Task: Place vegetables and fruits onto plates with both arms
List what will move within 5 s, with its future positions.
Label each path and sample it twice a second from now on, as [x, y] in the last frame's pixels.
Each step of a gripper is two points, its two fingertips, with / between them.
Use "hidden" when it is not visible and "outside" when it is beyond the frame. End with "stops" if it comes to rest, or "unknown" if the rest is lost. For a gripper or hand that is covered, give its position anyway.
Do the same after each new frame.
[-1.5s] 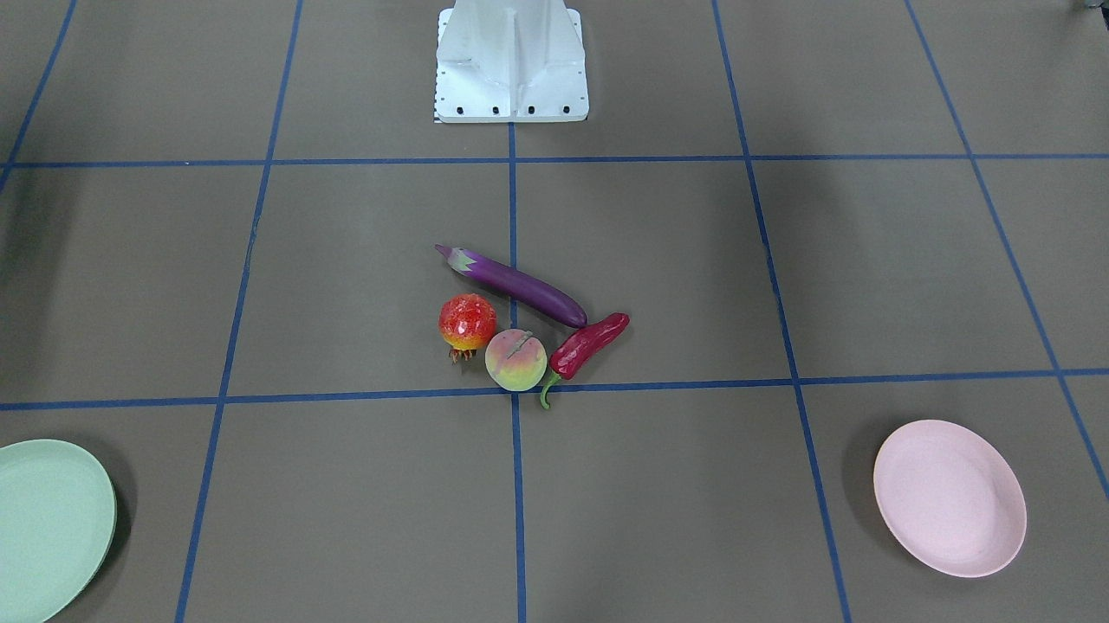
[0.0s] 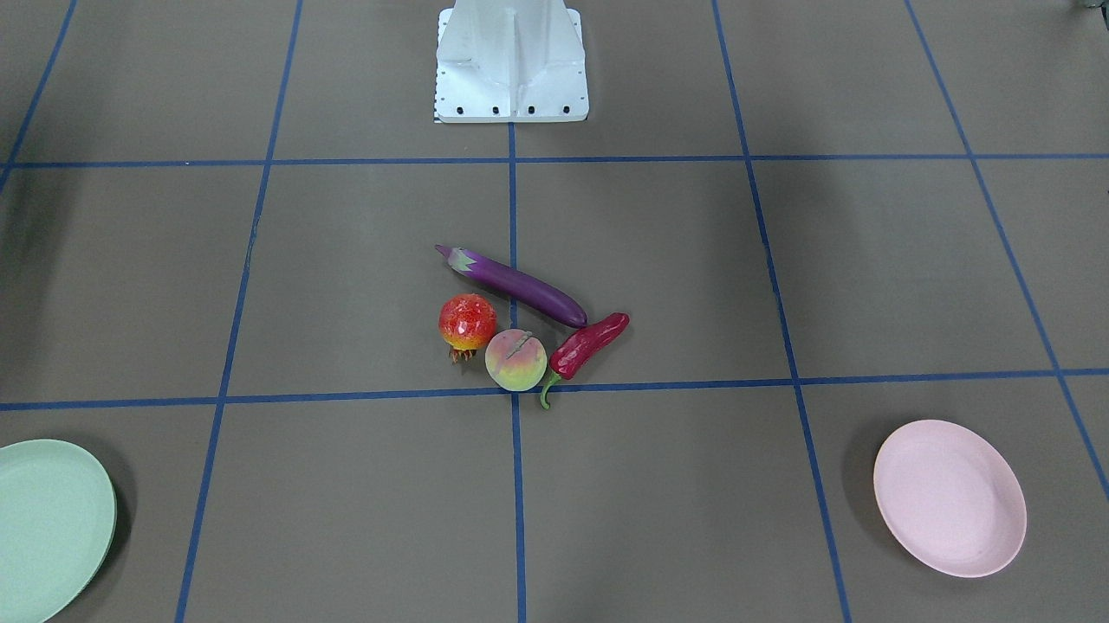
red chili pepper: [586, 348] [586, 348] [586, 348] [586, 348] [586, 348] [586, 348] [586, 348] [585, 351] [584, 355] [710, 389] [907, 441]
robot's left gripper: outside [1073, 245]/[1007, 229] [877, 280]/[814, 262] [703, 313]/[646, 289] [618, 341]/[564, 316] [603, 360]/[552, 334] [606, 362]/[557, 337] [606, 365]/[558, 341] [595, 365]/[560, 348] [638, 402]/[615, 393] [903, 455]/[875, 455]
robot's right gripper: outside outside outside [26, 278]/outside [41, 280]/outside [45, 280]/outside [44, 280]/outside [44, 280]/outside [44, 281]/outside [49, 283]/outside [88, 290]/[26, 314]

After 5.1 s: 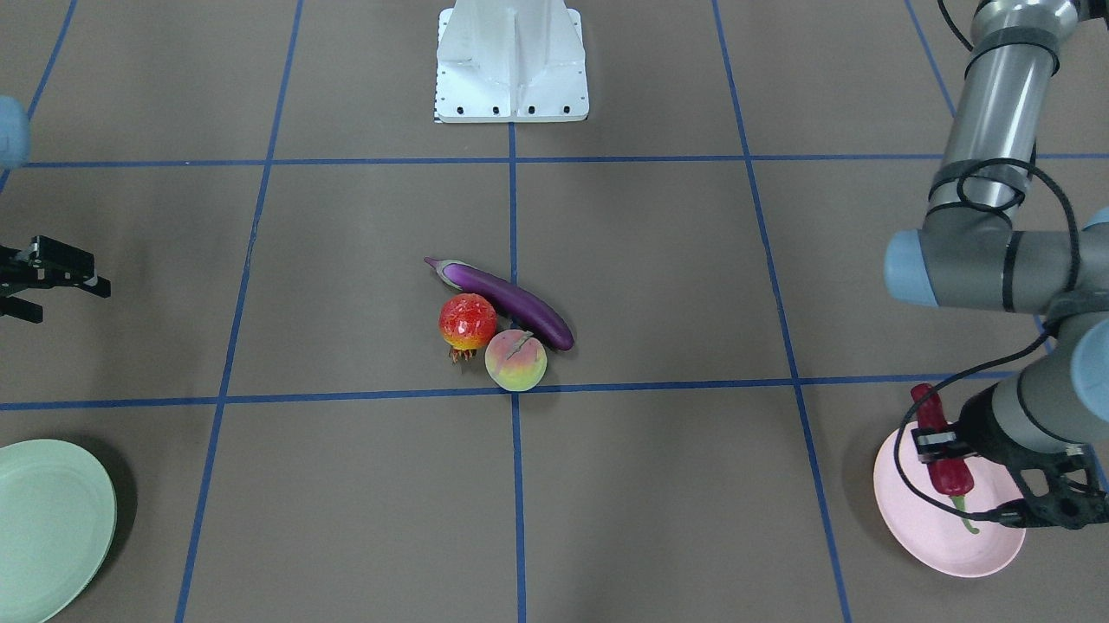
red chili pepper: [943, 450] [950, 468] [958, 485] [962, 495] stops
red pomegranate: [466, 324] [466, 324] [466, 324] [466, 324] [466, 324] [466, 324] [469, 324] [467, 328] [415, 363] [328, 413] [146, 504]
robot's left gripper: [940, 456]/[913, 457] [1005, 463]/[980, 470] [1004, 484]/[969, 500] [1009, 486]/[949, 515] [999, 487]/[938, 516] [997, 487]/[937, 517] [996, 487]/[935, 516] [993, 485]/[932, 514] [964, 484]/[903, 513] [801, 440]/[747, 472] [631, 353]/[585, 393]
robot's right gripper: [107, 292]/[45, 316] [277, 287]/[215, 304] [391, 260]/[329, 274] [453, 275]/[390, 284] [486, 297]/[426, 307] [488, 310]/[429, 320] [491, 311]/[433, 320] [497, 315]/[444, 321] [490, 320]/[441, 325] [360, 406]/[305, 405] [171, 502]/[112, 495]

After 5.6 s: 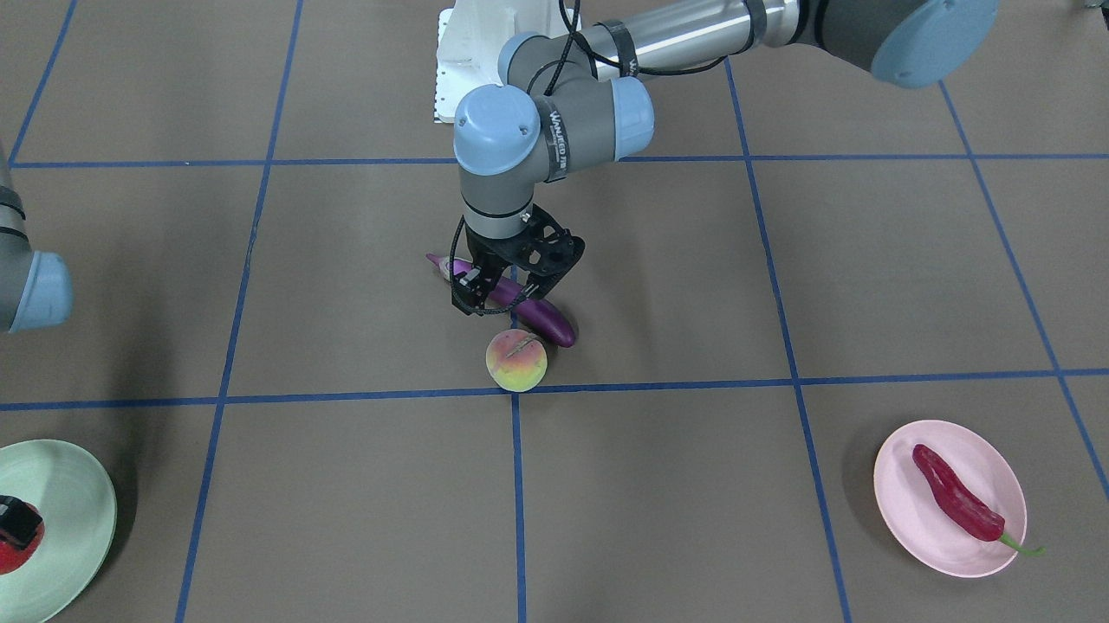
purple eggplant: [506, 301] [506, 301] [506, 299] [552, 313] [654, 348] [755, 383] [887, 493] [956, 529] [986, 541] [973, 544] [959, 546]
robot's left gripper: [519, 272]/[478, 313] [509, 261]/[474, 303] [505, 269]/[479, 303] [499, 276]/[484, 293] [602, 258]/[587, 275] [734, 352]/[719, 372] [861, 463]/[846, 481] [952, 509]/[933, 523] [988, 511]/[955, 535] [1005, 513]/[953, 551] [996, 517]/[948, 558]
robot's right gripper: [29, 540]/outside [5, 530]/outside [1, 528]/outside [20, 519]/outside [100, 484]/[32, 473] [212, 416]/[153, 404] [270, 361]/[215, 350] [289, 338]/[235, 328] [332, 320]/[278, 312] [429, 292]/[376, 285] [495, 298]/[444, 282]

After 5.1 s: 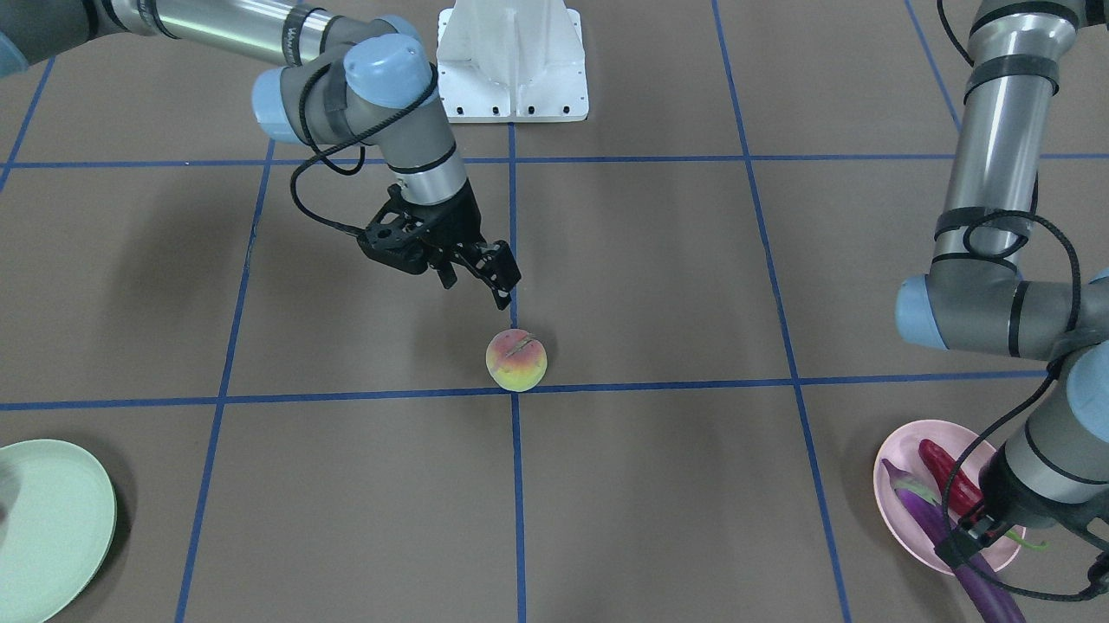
yellow-pink peach: [515, 360] [515, 360] [515, 360] [515, 360] [515, 360] [515, 360] [517, 361] [501, 375] [464, 405] [267, 435] [100, 462]
robot's left gripper: [995, 517]/[946, 559] [989, 516]/[941, 558] [976, 513]/[930, 556] [969, 511]/[923, 553] [965, 510]/[918, 553] [962, 507]/[916, 550] [963, 502]/[918, 545] [962, 500]/[917, 542] [956, 496]/[910, 537] [962, 445]/[903, 475] [984, 373]/[910, 387]
robot's right gripper: [505, 306]/[455, 287] [535, 333]/[487, 308] [536, 348]/[491, 319] [535, 357]/[492, 326] [536, 363]/[494, 331] [533, 367]/[491, 335] [537, 371]/[497, 341] [540, 373]/[502, 345] [484, 414]/[442, 383] [290, 464]/[242, 436] [99, 466]/[41, 447]

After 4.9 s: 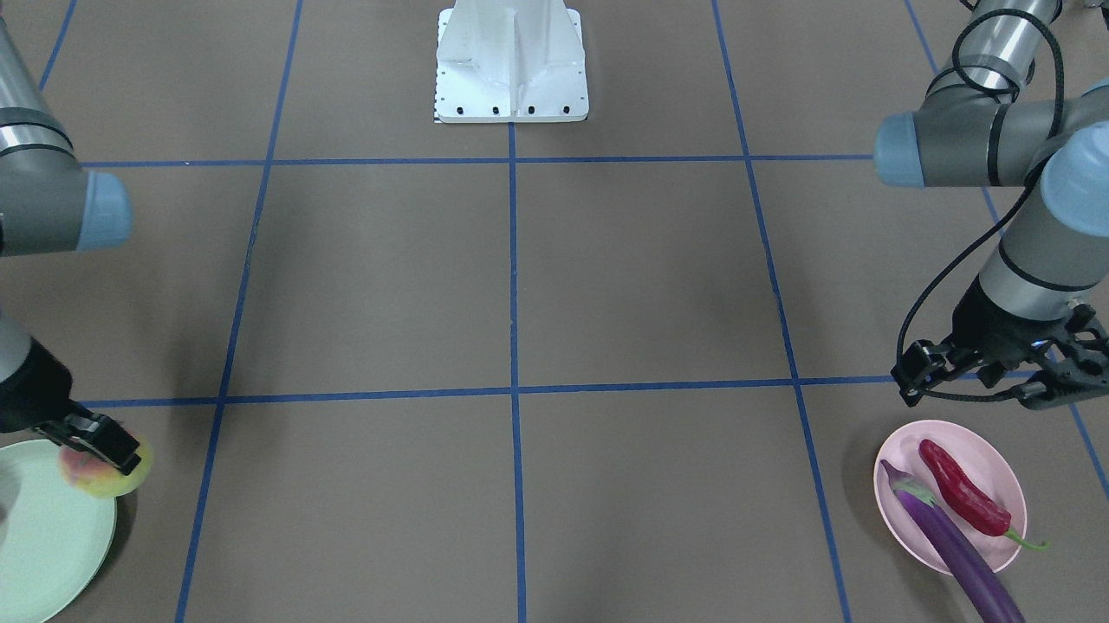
yellow-pink peach: [106, 460] [74, 469] [42, 478] [30, 481] [42, 476] stops
robot's left gripper: [981, 382]/[909, 398] [1001, 330]/[926, 333] [1029, 236]/[958, 232] [1031, 167]/[962, 162] [1032, 144]/[963, 139] [1032, 154]/[963, 148] [1049, 179]/[979, 169] outside/[1060, 198] outside outside outside
robot's right gripper: [127, 466]/[71, 446] [15, 472]/outside [27, 481]/outside [65, 488]/[2, 476] [77, 478]/[6, 469] [13, 424]/outside outside outside outside outside outside

